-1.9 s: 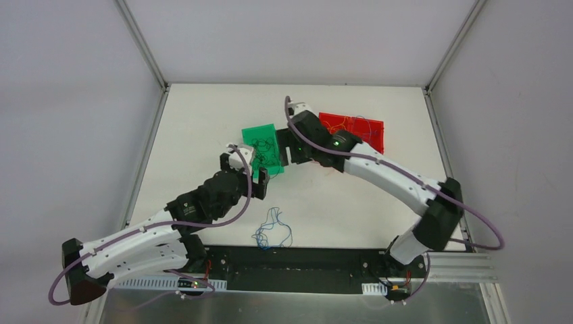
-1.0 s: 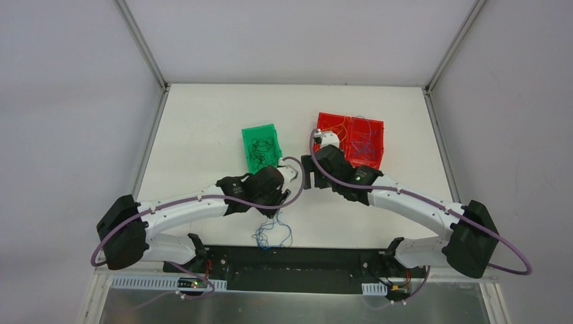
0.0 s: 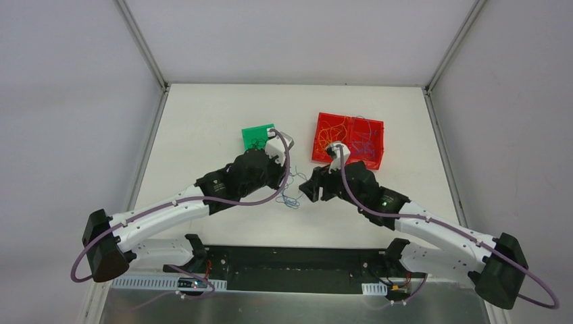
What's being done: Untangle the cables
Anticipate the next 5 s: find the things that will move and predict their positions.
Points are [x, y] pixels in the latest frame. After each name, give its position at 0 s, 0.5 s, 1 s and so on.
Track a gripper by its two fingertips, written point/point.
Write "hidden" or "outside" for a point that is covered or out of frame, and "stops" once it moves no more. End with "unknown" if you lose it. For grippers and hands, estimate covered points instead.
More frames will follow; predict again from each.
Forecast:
blue cable: [290, 194] [294, 205] [296, 210] [295, 192] [308, 191] [340, 188] [372, 186] [371, 175] [363, 170] [326, 184] [301, 195]
black cable: [290, 188] [293, 199] [294, 204] [288, 185] [283, 181] [264, 176] [246, 171] [249, 165] [254, 164] [249, 168] [244, 170]
robot's left gripper: [289, 168]/[290, 168] [296, 176]/[297, 177] [300, 181]/[300, 182] [278, 161]/[281, 162] [267, 159]/[268, 159] [210, 157]/[211, 157] [179, 166]/[180, 165] [180, 166]/[180, 166] [201, 160]/[202, 159] stops
robot's right gripper: [300, 186]/[312, 180] [293, 191]/[300, 186] [297, 188]/[297, 188] [303, 180]/[303, 180] [330, 168]/[330, 168] [406, 168]/[406, 168] [435, 182]/[435, 182] [424, 174]/[424, 174] [407, 164]/[407, 164] [365, 158]/[385, 168] [304, 188]/[325, 180]

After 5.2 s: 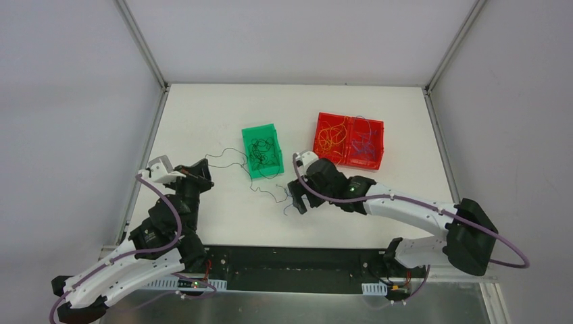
blue cable: [300, 196] [300, 196] [299, 198] [317, 191] [355, 172] [379, 167] [369, 145] [365, 137] [364, 143] [364, 150] [364, 151]
black cable: [244, 170] [244, 170] [244, 170] [245, 166] [248, 157] [224, 180] [229, 169] [234, 170] stops
robot's left gripper: [204, 157]/[204, 157] [204, 157]/[205, 157] [205, 157]/[206, 156] [201, 157]/[202, 157] [193, 160]/[193, 159] [191, 160]/[192, 160] [193, 160]/[194, 160] [196, 160]/[197, 159] stops
robot's right gripper: [294, 203]/[312, 190] [289, 204]/[305, 188] [287, 208]/[301, 194] [300, 201]/[300, 201] [346, 166]/[346, 166] [390, 162]/[390, 162] [375, 136]/[375, 136] [366, 123]/[366, 123] [370, 136]/[370, 136] [367, 138]/[367, 138] [363, 138]/[370, 141]

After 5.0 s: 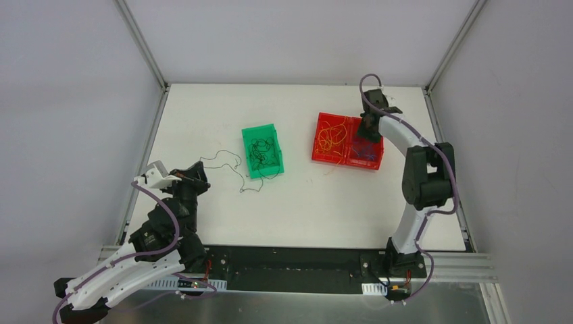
black cable: [235, 170] [241, 171] [255, 175] [250, 138] [246, 107] [249, 109] [252, 111] [255, 110] [253, 97] [256, 106] [263, 137]
robot's left gripper: [198, 160]/[199, 159] [208, 159]/[208, 159] [235, 156]/[236, 156] [224, 125]/[225, 125] [217, 76]/[218, 76] [220, 68]/[221, 68] [228, 82]/[229, 82] [237, 94]/[238, 93] [224, 63]/[225, 63] [228, 69]/[229, 69] [239, 113]/[240, 113]
robot's right gripper: [363, 137]/[371, 140] [350, 122]/[370, 129] [324, 154]/[345, 156] [330, 150]/[352, 152] [334, 148]/[356, 152] [336, 147]/[359, 151] stops

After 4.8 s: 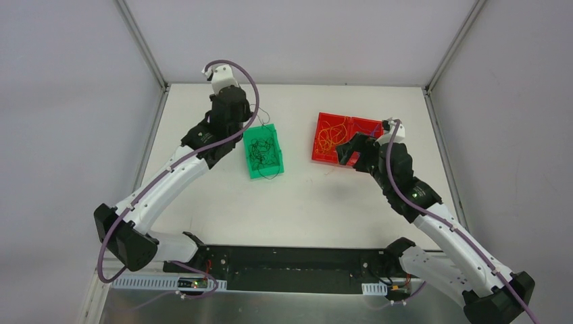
black cable: [261, 128] [266, 150] [270, 157] [276, 161] [270, 163] [267, 164] [267, 164] hidden hidden hidden [264, 160]
robot's left gripper: [239, 98]/[240, 97] [241, 128]/[242, 128] [248, 133]/[249, 133] [261, 142]/[261, 142] [266, 151]/[267, 151] [263, 139]/[270, 139] [259, 144]/[272, 143] [270, 164]/[288, 176] [275, 163]/[285, 174] [274, 165]/[275, 165] [266, 145]/[267, 145]
robot's right gripper: [338, 146]/[361, 151] [338, 146]/[361, 150] [320, 156]/[341, 158] [311, 157]/[328, 158] [311, 158]/[329, 159] [312, 157]/[329, 158] [313, 156]/[331, 156] [314, 155]/[332, 156] [317, 159]/[336, 160] [318, 157]/[337, 158] [320, 154]/[339, 155]

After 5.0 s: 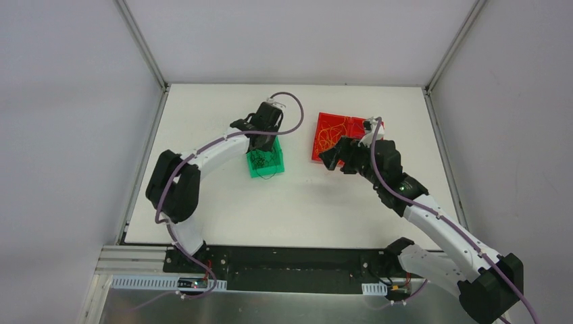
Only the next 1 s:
robot's left gripper: [266, 145]/[267, 145] [271, 153]/[276, 155] [268, 140]/[276, 142]

